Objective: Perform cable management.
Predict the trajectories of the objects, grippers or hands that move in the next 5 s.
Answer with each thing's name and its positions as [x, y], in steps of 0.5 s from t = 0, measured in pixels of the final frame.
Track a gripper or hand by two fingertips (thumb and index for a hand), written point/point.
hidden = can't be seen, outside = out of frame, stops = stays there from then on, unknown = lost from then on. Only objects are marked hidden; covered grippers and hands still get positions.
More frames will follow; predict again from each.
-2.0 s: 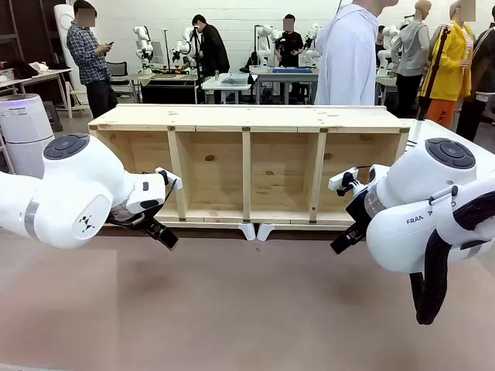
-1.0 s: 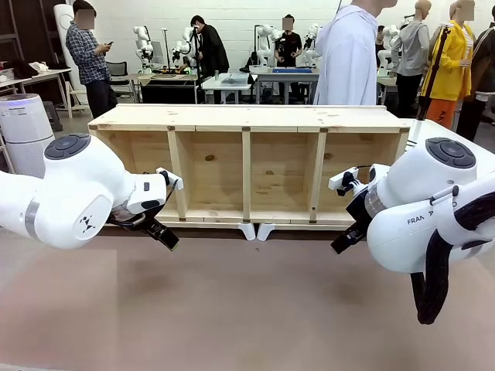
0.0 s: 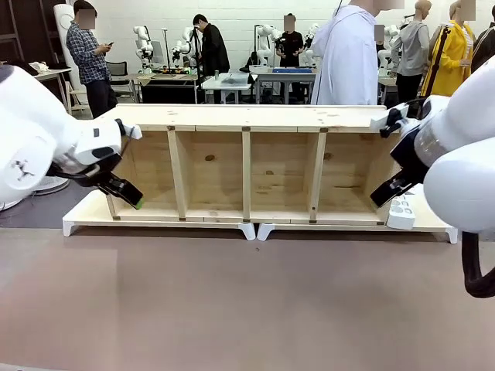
black power cable with plug: hidden [404, 158] [405, 145] [406, 131] [387, 113] [344, 94] [268, 97] [236, 116] hidden hidden hidden
hand on the left: outside [415, 101]/[416, 109] [420, 85]/[424, 90] [404, 63]/[410, 66] [345, 48]/[348, 50] [247, 27]/[243, 27] [175, 63]/[166, 66] [159, 83]/[153, 88] outside outside outside
hand on the right: outside outside [412, 88]/[416, 90] outside [392, 91]/[395, 95] [348, 91]/[349, 97] [271, 97]/[269, 103] outside outside outside outside
robot's left gripper: [144, 208]/[117, 194] [112, 184]/[80, 168] [81, 169]/[40, 153] [67, 169]/[24, 153] stops
robot's right gripper: [408, 185]/[376, 203] [455, 164]/[413, 183] [487, 163]/[438, 182] [481, 165]/[434, 184] stops

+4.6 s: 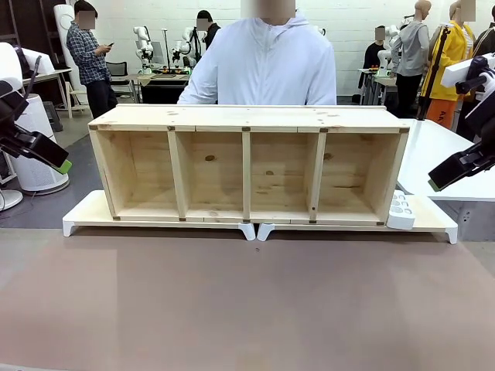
black power cable with plug: hidden hidden hidden hidden [184, 226] [182, 231] [179, 239] [172, 250] [176, 257] stops

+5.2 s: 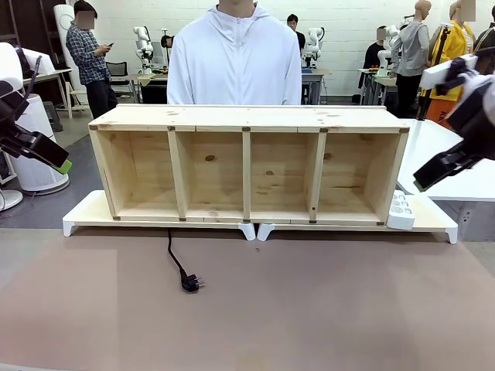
robot's right gripper: [465, 164]/[421, 185] [395, 161]/[359, 187] [322, 181]/[292, 209] [263, 203]/[234, 230] [232, 208]/[197, 227] [209, 222]/[173, 238] [206, 233]/[170, 248] [207, 248]/[172, 263] [201, 260]/[166, 275] stops

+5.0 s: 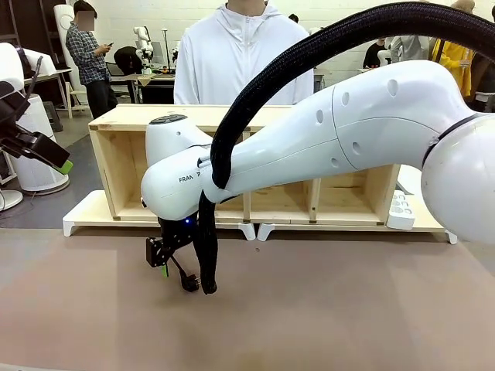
black power cable with plug: [173, 257] [173, 257] [173, 257] [173, 257] [173, 257] [174, 257] [176, 257] [178, 256] [180, 256] [184, 256] [199, 254]
robot's right gripper: [198, 260]/[164, 276] [198, 260]/[164, 276] [200, 261]/[167, 276] [201, 270]/[168, 286] [199, 268]/[169, 284] [196, 272]/[178, 283] [188, 278]/[186, 279] [190, 277]/[186, 280] [190, 277]/[186, 280] [190, 277]/[186, 280] [198, 275]/[194, 278]

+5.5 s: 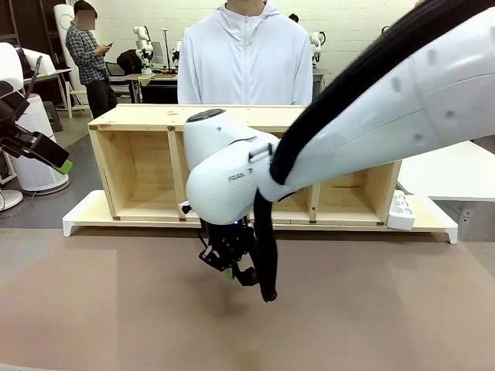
black power cable with plug: [214, 253] [247, 253] [275, 254] [277, 255] [288, 257] [313, 254] [333, 244] [343, 229] [349, 212] [353, 202] [351, 202]
robot's right gripper: [233, 275]/[229, 278] [274, 276]/[269, 278] [317, 280]/[311, 282] [317, 282]/[312, 284] [324, 282]/[318, 284] [368, 277]/[362, 278] [417, 264]/[410, 264] [444, 243]/[437, 243] [453, 205]/[446, 205] [469, 187]/[462, 187] [466, 184]/[459, 184]

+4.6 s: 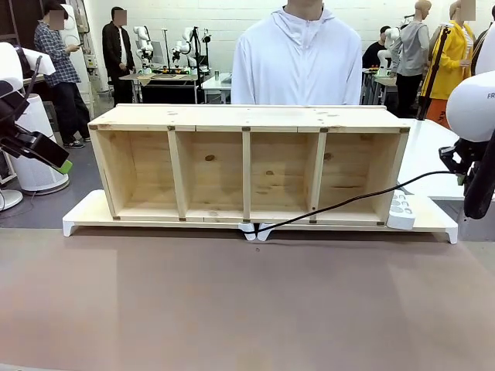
black power cable with plug: [353, 200] [351, 201] [353, 201] [353, 208] [353, 210] [353, 207] [353, 207] [353, 207] [352, 209] stops
robot's right gripper: [469, 183]/[462, 183] [466, 185]/[459, 185] [473, 178]/[466, 177] [454, 158]/[448, 158] [431, 151]/[426, 152] [430, 150]/[425, 151] [431, 151]/[425, 151] [431, 151]/[425, 151] [431, 151]/[425, 152] [438, 150]/[420, 151] [440, 149]/[418, 150]

